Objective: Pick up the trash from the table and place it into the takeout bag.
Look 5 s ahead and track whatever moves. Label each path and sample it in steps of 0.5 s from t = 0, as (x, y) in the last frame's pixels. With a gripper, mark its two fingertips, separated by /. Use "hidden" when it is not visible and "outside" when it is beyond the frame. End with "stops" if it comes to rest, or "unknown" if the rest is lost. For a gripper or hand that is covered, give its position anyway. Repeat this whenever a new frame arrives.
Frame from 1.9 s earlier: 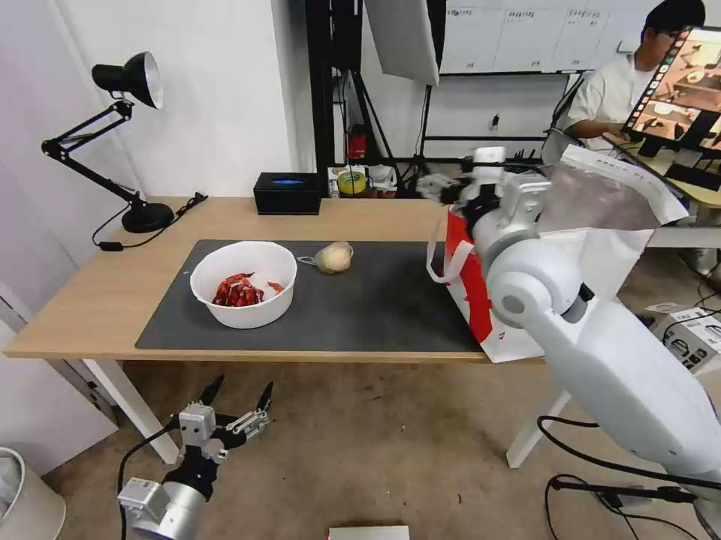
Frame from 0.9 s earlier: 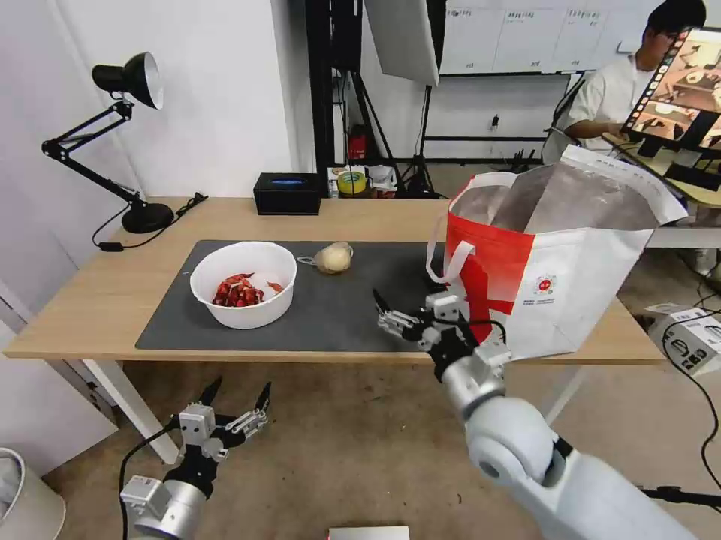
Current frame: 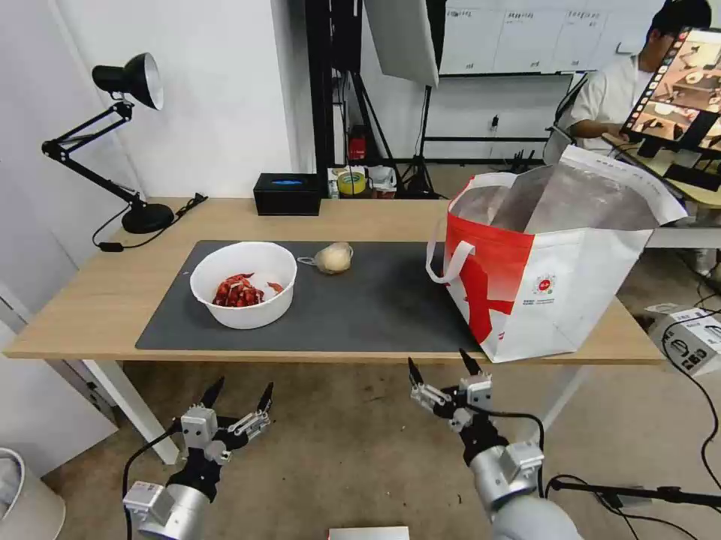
beige bun in clear plastic wrap: (333, 258) (333, 258) (333, 258) (333, 258) (333, 258) (333, 258) (334, 258) (338, 259) (338, 256) (336, 237) (335, 219)
robot's right gripper: (461, 356)/(410, 364) (461, 367)/(411, 375) (444, 352)/(396, 363) (426, 316)/(379, 326) (393, 270)/(349, 279) (363, 240)/(323, 249) (357, 236)/(320, 245) (363, 246)/(326, 256) (360, 253)/(325, 263) (348, 258)/(331, 263) (342, 242)/(339, 243)

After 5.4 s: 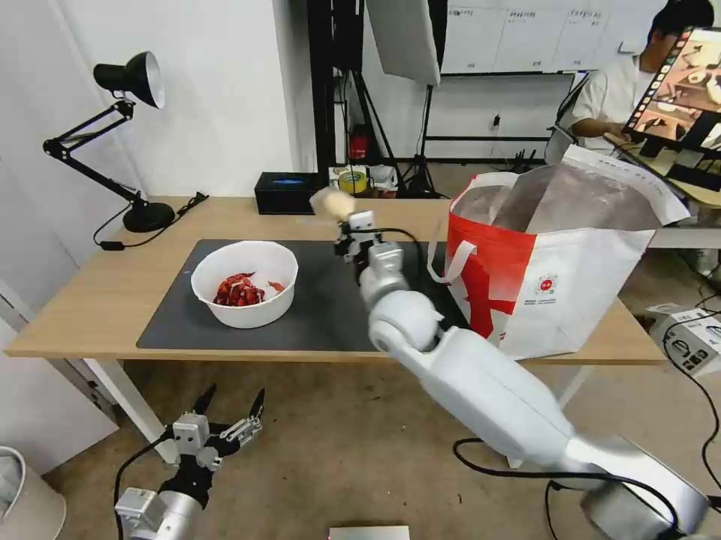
beige bun in clear plastic wrap: (333, 204) (441, 174) (521, 169) (547, 185) hidden hidden hidden hidden hidden hidden hidden
robot's left gripper: (213, 388)/(264, 391) (214, 391)/(265, 394) (222, 385)/(272, 390) (229, 383)/(279, 389) (232, 384)/(282, 391) (231, 383)/(282, 389) (230, 382)/(281, 388) (225, 379)/(277, 384) (228, 382)/(279, 387) (226, 384)/(276, 388) (183, 333)/(234, 335)
robot's right gripper: (343, 211)/(340, 212) (439, 172)/(435, 173) (537, 172)/(534, 172) (561, 183)/(533, 184) (583, 185)/(519, 188) (583, 184)/(517, 187) (547, 178)/(483, 183) (485, 286)/(432, 298) (485, 359)/(432, 367) (484, 373)/(433, 379) (484, 373)/(433, 378)

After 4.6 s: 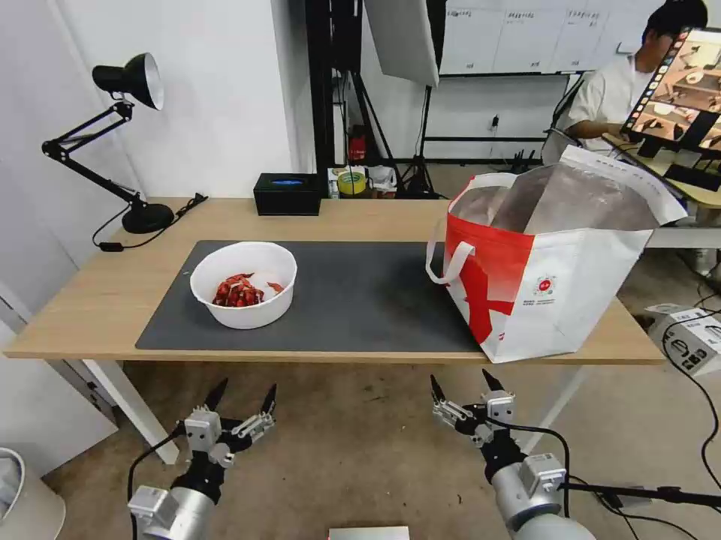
white bowl of crayfish shells: (243, 283) (243, 283) (243, 283) (243, 283) (243, 283) (243, 283) (241, 282) (259, 263) (278, 243) (341, 211) (435, 170)
robot's left gripper: (225, 382)/(275, 387) (175, 321)/(226, 321) (165, 288)/(210, 277) (172, 292)/(216, 281) (177, 296)/(222, 287) (181, 300)/(224, 291) (200, 300)/(219, 296) (211, 298)/(212, 298) (229, 258)/(229, 258) (281, 181)/(281, 181) (369, 118)/(369, 118)

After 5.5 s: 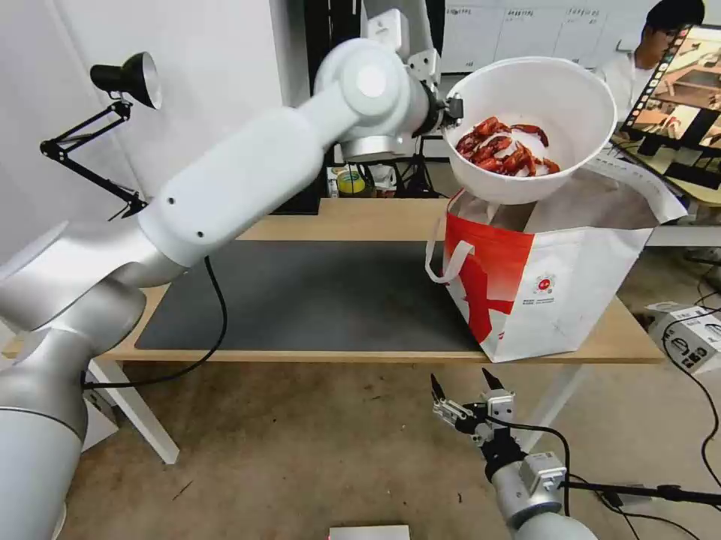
white bowl of crayfish shells: (530, 129) (521, 146) (513, 162) (509, 166) (505, 160) (503, 157) (511, 158) (523, 181) hidden hidden hidden
robot's left gripper: (456, 122)/(456, 122) (448, 150)/(448, 150) (451, 155)/(452, 155) (456, 146)/(456, 146) (451, 141)/(451, 141) (451, 136)/(451, 136) (459, 136)/(460, 136) (472, 158)/(473, 159) (468, 166)/(486, 171) (440, 167)/(488, 177) (403, 150)/(455, 154)

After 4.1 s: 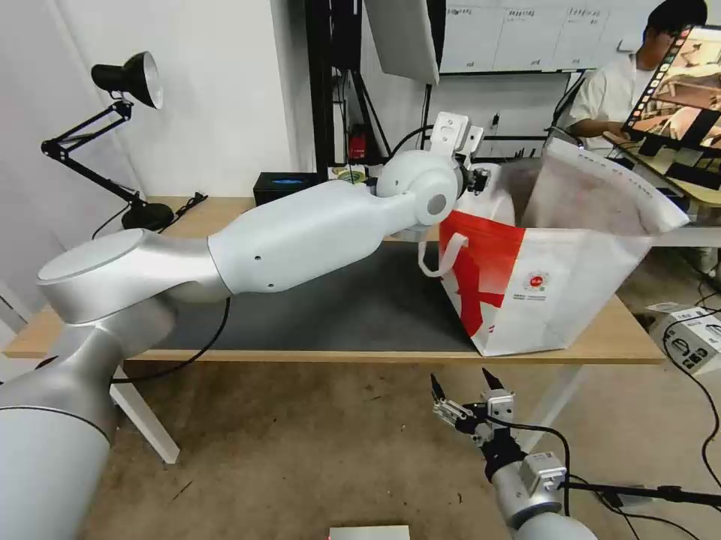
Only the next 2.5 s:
robot's left gripper: (459, 169)/(486, 176) (433, 163)/(485, 171) (388, 154)/(439, 158) (296, 198)/(341, 201) (232, 245)/(277, 247) (189, 296)/(237, 296)

